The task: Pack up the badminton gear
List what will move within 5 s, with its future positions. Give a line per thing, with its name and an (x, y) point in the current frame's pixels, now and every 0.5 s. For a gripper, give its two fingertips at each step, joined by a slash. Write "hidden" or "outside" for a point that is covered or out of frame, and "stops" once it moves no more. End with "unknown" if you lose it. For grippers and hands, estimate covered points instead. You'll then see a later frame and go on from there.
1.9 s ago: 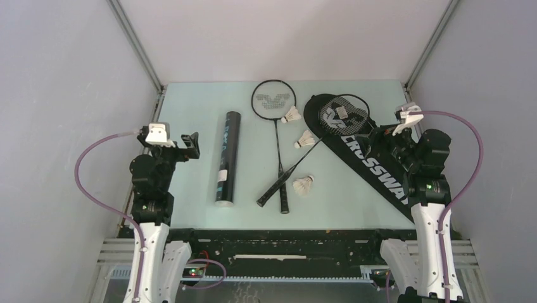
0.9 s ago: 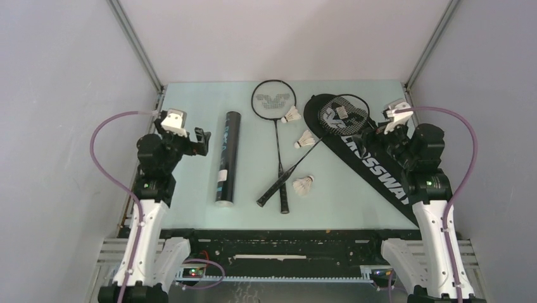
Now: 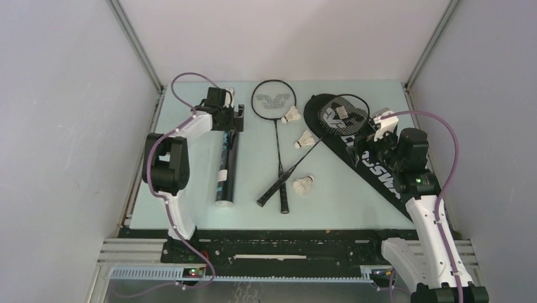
black shuttlecock tube: (228, 158) (226, 161) (217, 148) (225, 171) (230, 176) (230, 171) stops
translucent round tube lid: hidden hidden (249, 102) (265, 149) (268, 161) (269, 158) stops
robot's left gripper: (222, 129)/(242, 129) (227, 137)/(241, 137) (232, 121)/(243, 131) (248, 155)/(250, 173) (254, 163)/(254, 182) (254, 161)/(255, 180) (248, 159)/(250, 178) (249, 158)/(252, 176) stops
robot's right gripper: (348, 147)/(369, 137) (347, 148)/(369, 137) (332, 149)/(347, 129) (291, 172)/(289, 146) (272, 181)/(269, 165) (275, 169)/(275, 169) (305, 165)/(305, 165) (279, 176)/(279, 160) (267, 169)/(268, 163) (271, 166)/(271, 166) (274, 167)/(274, 167)

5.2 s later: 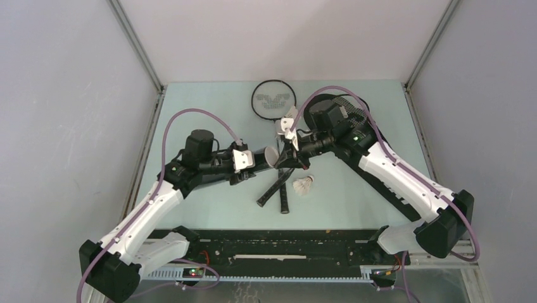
robot's right gripper: (276, 165)/(276, 165) (280, 164)/(281, 158) (263, 165)/(265, 156) (265, 159)/(265, 159) (270, 163)/(270, 163) (274, 167)/(274, 167) (269, 172)/(270, 164) (266, 174)/(267, 168) (267, 169)/(267, 169) (270, 173)/(270, 173) (273, 176)/(273, 176)

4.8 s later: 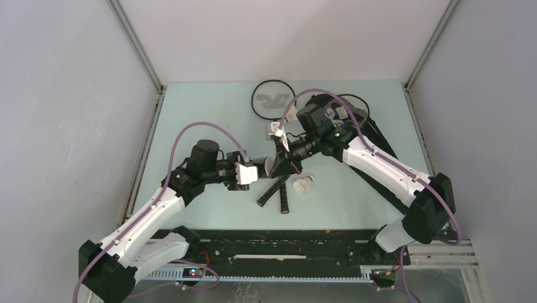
translucent round tube lid: (270, 166) (277, 167) hidden hidden (339, 193) stops
white feather shuttlecock: (303, 185) (303, 185) (303, 185) (303, 185) (303, 185) (304, 183) (310, 167) (297, 166) (287, 167) (278, 164) (276, 171)
robot's left gripper: (249, 159)/(251, 178) (244, 160)/(247, 178) (243, 159)/(247, 177) (246, 160)/(249, 178) (244, 159)/(248, 177) (240, 156)/(245, 174) (242, 160)/(245, 179) (251, 164)/(252, 183) (258, 163)/(258, 183) (260, 162)/(260, 182) (256, 167)/(256, 187)
robot's right gripper: (271, 175)/(271, 175) (281, 172)/(281, 172) (322, 184)/(322, 184) (337, 200)/(338, 196) (310, 195)/(317, 176) (301, 186)/(307, 174) (310, 160)/(310, 160) (295, 155)/(295, 155) (284, 158)/(284, 158) (276, 170)/(278, 158) (273, 177)/(275, 164)

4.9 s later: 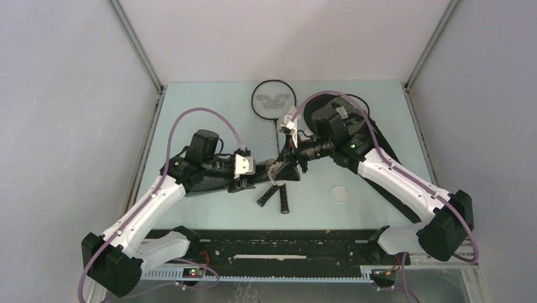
white feather shuttlecock: (276, 172) (277, 170) (278, 174) (278, 174) (278, 171) (275, 165) (274, 164) (274, 164) (275, 161) hidden hidden
white feather shuttlecock: hidden hidden hidden hidden hidden (305, 140) (305, 140) (305, 139) (300, 127) (289, 131) (280, 148)
robot's left gripper: (256, 167)/(256, 186) (256, 165)/(256, 184) (261, 169)/(258, 189) (263, 169)/(261, 188) (265, 167)/(263, 186) (257, 160)/(259, 179) (256, 161)/(257, 180) (256, 161)/(257, 180) (256, 159)/(258, 178) (257, 155)/(261, 172) (257, 154)/(262, 172)
robot's right gripper: (273, 177)/(275, 164) (277, 175)/(278, 162) (281, 169)/(284, 155) (274, 172)/(277, 158) (278, 167)/(282, 152) (300, 144)/(307, 130) (302, 131)/(313, 125) (306, 140)/(312, 137) (301, 127)/(301, 127) (294, 136)/(294, 136) (285, 155)/(285, 155)

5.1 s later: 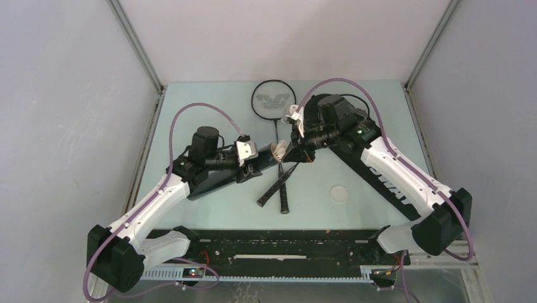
white feather shuttlecock: (291, 116) (291, 116) (291, 116) (291, 116) (291, 116) (291, 116) (291, 116) (297, 112) (292, 132) (276, 152) (274, 152)
robot's right gripper: (282, 160)/(282, 159) (273, 177)/(272, 165) (270, 180)/(269, 163) (292, 142)/(299, 125) (294, 115)/(306, 107) (291, 110)/(301, 104) (290, 117)/(295, 115) (295, 113)/(295, 113) (297, 141)/(297, 141) (279, 160)/(279, 160) (272, 180)/(271, 163)

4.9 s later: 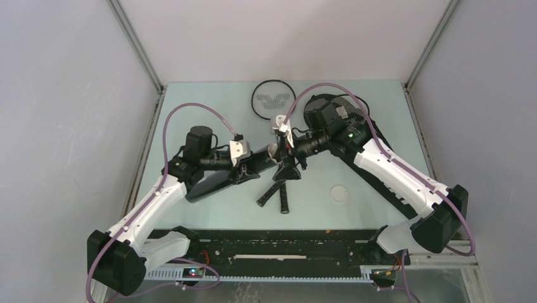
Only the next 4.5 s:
translucent round tube lid: (339, 193) (339, 193) (339, 193) (339, 193) hidden hidden hidden (309, 156) (283, 160) (281, 161)
white feather shuttlecock: (274, 152) hidden hidden (271, 161) (270, 161) (270, 162) (270, 162) (274, 164) stops
robot's right gripper: (273, 179)/(272, 163) (265, 186)/(263, 168) (295, 166)/(297, 143) (338, 194)/(349, 180) (339, 198)/(345, 188) (338, 208)/(341, 199) (339, 204)/(339, 204) (307, 165)/(307, 165) (286, 168)/(286, 168) (284, 171)/(284, 171)

